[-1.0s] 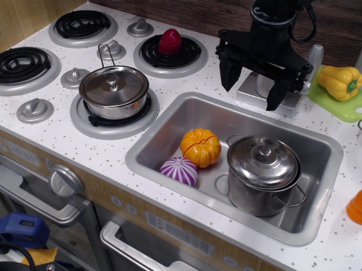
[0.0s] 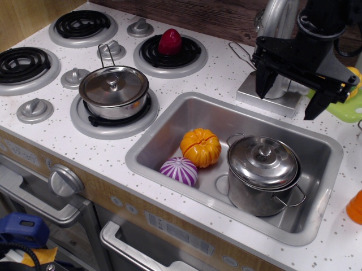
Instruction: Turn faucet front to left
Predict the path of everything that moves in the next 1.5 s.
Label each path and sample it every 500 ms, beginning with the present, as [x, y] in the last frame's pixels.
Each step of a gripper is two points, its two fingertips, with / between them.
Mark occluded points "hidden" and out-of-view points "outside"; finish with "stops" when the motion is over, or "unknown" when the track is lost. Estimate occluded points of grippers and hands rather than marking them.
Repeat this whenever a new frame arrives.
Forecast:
silver toy faucet: [275, 46] [275, 46] [268, 45] [261, 42]
black robot gripper: [261, 98]/[307, 119] [269, 76]/[311, 99] [259, 69]/[298, 93] [237, 63]/[271, 86]

